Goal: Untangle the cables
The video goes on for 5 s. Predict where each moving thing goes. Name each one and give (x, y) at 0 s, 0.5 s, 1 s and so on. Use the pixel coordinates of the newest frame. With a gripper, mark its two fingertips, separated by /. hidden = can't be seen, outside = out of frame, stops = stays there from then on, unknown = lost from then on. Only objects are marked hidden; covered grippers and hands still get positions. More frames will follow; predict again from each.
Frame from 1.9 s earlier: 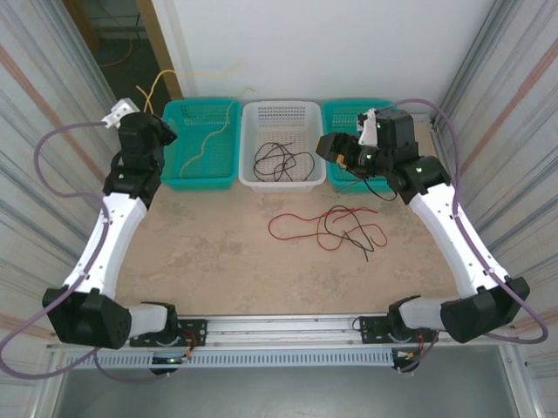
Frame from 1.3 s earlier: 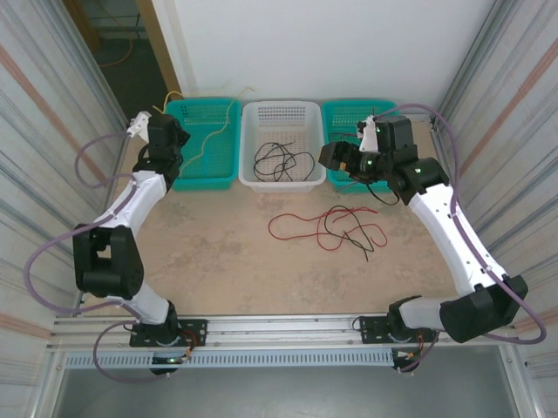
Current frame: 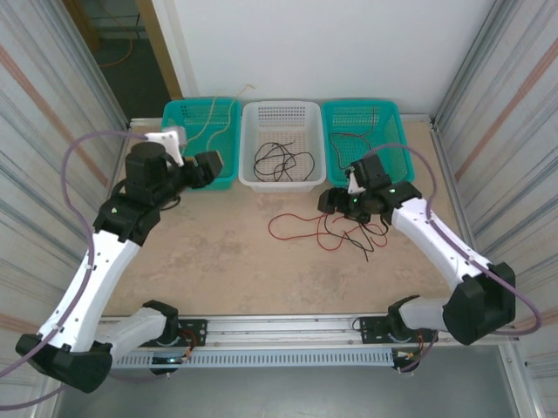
long red cable: (326, 228) (326, 228) (309, 225) (292, 221) (289, 219) (287, 209) (287, 203) (284, 216) (281, 217) (282, 209) (285, 192)
short red cable: (341, 226) (341, 226) (322, 219) (303, 212) (293, 211) (284, 213) (287, 218) (291, 223) (283, 227) stops
black cable: (350, 232) (350, 232) (330, 223) (310, 214) (293, 215) (275, 215) (287, 223) (302, 243) (283, 252) (277, 250) (260, 249)
robot's left gripper: (195, 160)/(217, 156) (202, 186)/(222, 184) (209, 185)/(228, 184) (247, 194)/(264, 196) (255, 206)/(274, 208) (263, 205)/(265, 205) (258, 224)/(260, 224) (230, 214)/(252, 217) (250, 203)/(261, 210) (277, 213)/(287, 218) (276, 212)/(277, 212)
robot's right gripper: (322, 206)/(344, 212) (314, 225)/(326, 226) (307, 231)/(308, 231) (287, 210)/(287, 209) (275, 213)/(276, 213) (273, 204)/(273, 203) (310, 162)/(310, 162) (289, 180)/(289, 180) (279, 185)/(279, 185) (277, 181)/(277, 181) (283, 173)/(284, 173)

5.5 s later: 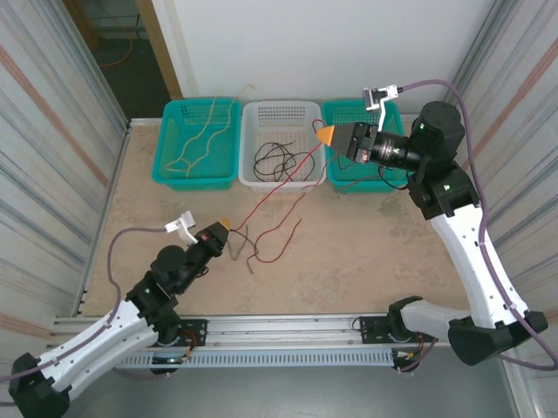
long red cable: (288, 174) (281, 172) (270, 166) (281, 170) (277, 168) (274, 165) (278, 171) (279, 176) (271, 179) (282, 173) (333, 137)
black cable: (242, 247) (237, 255) (263, 269) stops
robot's left gripper: (228, 222)/(228, 221) (221, 228)/(222, 226) (211, 245)/(222, 235) (214, 170)/(233, 175) (252, 164)/(267, 178) (270, 154)/(276, 162) (274, 158)/(274, 159) (271, 166)/(272, 166) (271, 169)/(272, 169) (272, 168)/(274, 171) (246, 176)/(265, 187)
robot's right gripper: (321, 132)/(321, 132) (305, 133)/(305, 133) (295, 130)/(295, 130) (279, 140)/(279, 140) (272, 135)/(272, 135) (268, 129)/(268, 129) (272, 121)/(274, 121) (272, 123)/(283, 123) (272, 137)/(280, 137) (279, 141)/(279, 141) (343, 80)/(343, 80)

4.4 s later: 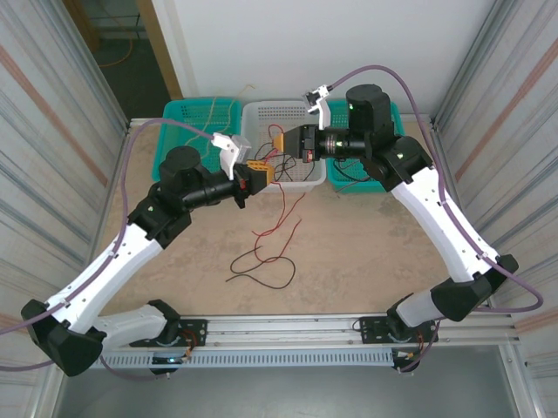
long red cable: (272, 180) (323, 145) (373, 109) (391, 104) (393, 133) (391, 149) (385, 151) stops
robot's left gripper: (273, 170)/(274, 171) (251, 171)/(269, 183) (231, 194)/(251, 198) (228, 199)/(248, 201) (228, 200)/(248, 201) (228, 200)/(248, 201) (227, 203)/(247, 205) (228, 208)/(248, 209) (226, 217)/(245, 217) stops
robot's right gripper: (277, 141)/(278, 141) (334, 86)/(334, 86) (364, 74)/(365, 74) (359, 80)/(360, 80) (344, 140)/(353, 138) (345, 136)/(361, 135) (373, 137)/(394, 143) (379, 139)/(393, 151) (371, 129)/(382, 138) (368, 146)/(377, 150) (368, 144)/(368, 145)

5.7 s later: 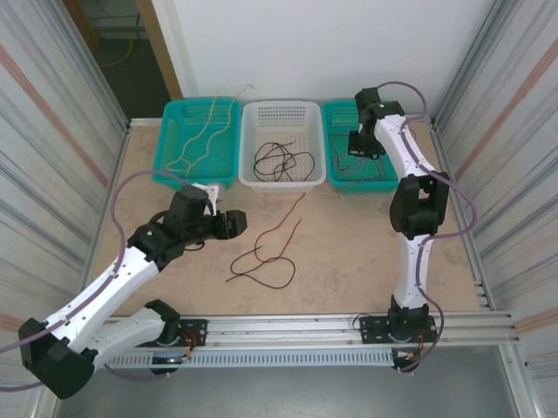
short red cable: (279, 233) (279, 233) (279, 233) (279, 233) (279, 233) (279, 233) (279, 233) (279, 233) (279, 233) (269, 217) (252, 191)
robot's left gripper: (228, 220)/(245, 219) (228, 221)/(247, 221) (237, 236)/(253, 234) (241, 248)/(254, 247) (234, 246)/(247, 245) (231, 237)/(245, 236) (231, 239)/(246, 239) (253, 237)/(266, 240) (275, 222)/(283, 226) (278, 217)/(279, 217) (247, 176)/(248, 176)
robot's right gripper: (360, 155)/(361, 155) (351, 154)/(369, 154) (298, 206)/(315, 203) (284, 223)/(297, 224) (281, 210)/(291, 212) (280, 206)/(291, 208) (282, 215)/(296, 217) (301, 212)/(318, 213) (317, 210)/(336, 212) (323, 206)/(342, 210) (290, 183)/(309, 183)

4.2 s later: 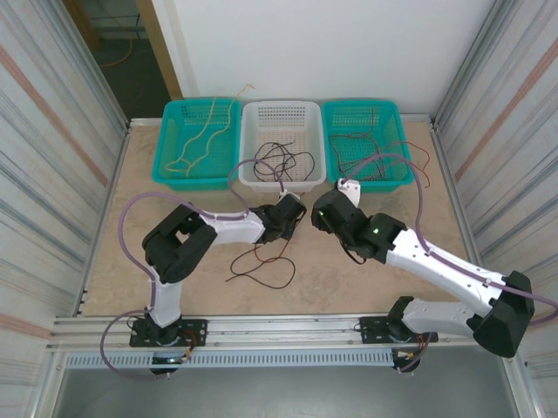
short red cable: (279, 233) (262, 207) (246, 181) (234, 161) (229, 147) (219, 134) (215, 144) (251, 121) (317, 83) (360, 99) (359, 114)
black cable: (263, 269) (268, 270) (272, 270) stops
robot's left gripper: (281, 219)/(283, 220) (278, 200)/(279, 201) (228, 155)/(229, 155) (231, 140)/(232, 141) (233, 135)/(233, 135) (217, 128)/(217, 128) (202, 153)/(202, 152) (203, 168)/(211, 161) (248, 223)/(262, 223) (250, 230)/(258, 231) (249, 231)/(255, 231)
robot's right gripper: (320, 208)/(339, 211) (320, 202)/(339, 205) (267, 179)/(284, 177) (241, 194)/(258, 184) (216, 203)/(229, 189) (223, 200)/(225, 199) (254, 173)/(255, 172) (281, 155)/(282, 154) (343, 117)/(343, 117) (367, 122)/(368, 122) (362, 129)/(363, 129)

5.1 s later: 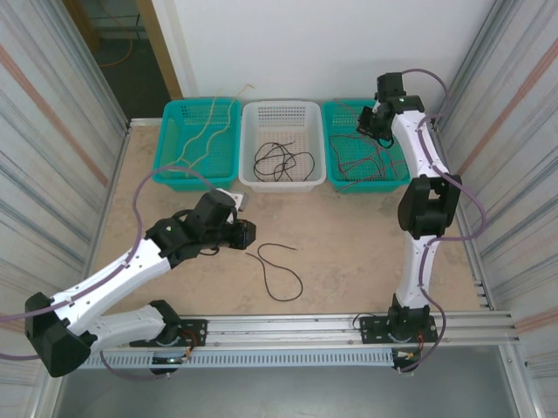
short red cable: (359, 117) (348, 125) stops
black cable: (276, 271) (276, 271) (276, 271) (276, 271) (271, 261) (250, 213) (245, 184) (240, 187) (243, 177) (246, 178) (264, 185)
robot's left gripper: (249, 231)/(255, 232) (248, 232)/(255, 233) (241, 230)/(249, 231) (225, 225)/(233, 225) (223, 225)/(232, 224) (232, 208)/(247, 209) (232, 180)/(247, 184) (233, 171)/(243, 175) (231, 164)/(234, 165) (241, 179)/(241, 179) (263, 203)/(263, 203)
robot's right gripper: (361, 130)/(366, 132) (354, 133)/(364, 137) (284, 225)/(298, 223) (284, 250)/(292, 247) (291, 250)/(291, 250) (271, 206)/(272, 206) (263, 169)/(263, 169) (262, 164)/(262, 164) (264, 163)/(264, 163) (273, 144)/(274, 143) (279, 136)/(280, 135)

